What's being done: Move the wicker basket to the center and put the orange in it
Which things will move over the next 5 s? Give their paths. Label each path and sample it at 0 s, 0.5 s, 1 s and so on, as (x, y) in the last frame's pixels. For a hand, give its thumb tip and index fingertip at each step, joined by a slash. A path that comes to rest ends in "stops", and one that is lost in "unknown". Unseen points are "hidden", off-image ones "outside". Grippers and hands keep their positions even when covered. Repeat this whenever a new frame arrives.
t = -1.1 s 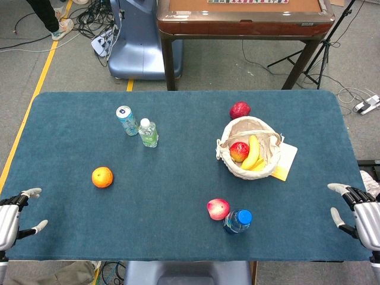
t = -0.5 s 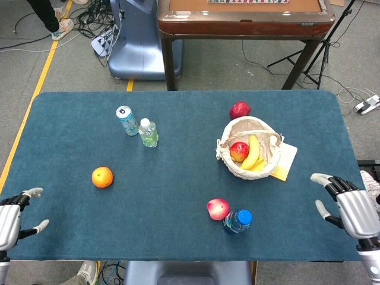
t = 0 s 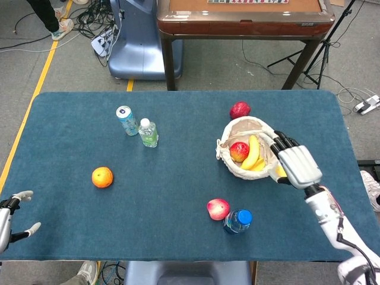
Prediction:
cloth-lined wicker basket: (249, 148) (249, 148) (249, 148) (242, 149) (214, 154) (186, 157) (172, 163) stops
left robot hand: (40, 224)/(32, 192) (37, 225)/(29, 194) (36, 225)/(29, 194) (37, 225)/(29, 194) (35, 226)/(27, 195) (31, 228)/(23, 197) (30, 227)/(22, 196) (36, 218)/(29, 187) (56, 207)/(54, 175) (80, 196)/(82, 163) (90, 190)/(94, 160)
right robot hand: (270, 171)/(259, 134) (247, 150)/(239, 118) (238, 146)/(237, 127) (232, 149)/(233, 126) (206, 150)/(206, 129) (176, 153)/(174, 133) (170, 155)/(162, 131) (198, 151)/(189, 117) (245, 155)/(242, 118) (293, 168)/(297, 128) (312, 176)/(318, 137)

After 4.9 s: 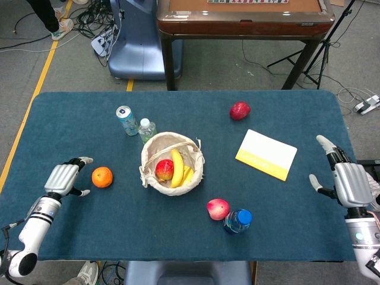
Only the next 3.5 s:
orange: (102, 177) (102, 177) (101, 174) (104, 157) (121, 149) (140, 150) (155, 153) (162, 152)
left robot hand: (89, 191)/(93, 160) (96, 187)/(99, 163) (96, 184)/(96, 162) (98, 169)/(97, 147) (117, 160)/(114, 137) (132, 160)/(131, 137) (136, 159)/(135, 133) (119, 160)/(117, 132)
right robot hand: (311, 176)/(318, 137) (314, 176)/(321, 138) (315, 176)/(323, 138) (315, 177)/(322, 139) (317, 178)/(324, 139) (318, 178)/(326, 140) (319, 178)/(327, 140) (318, 179)/(324, 142)

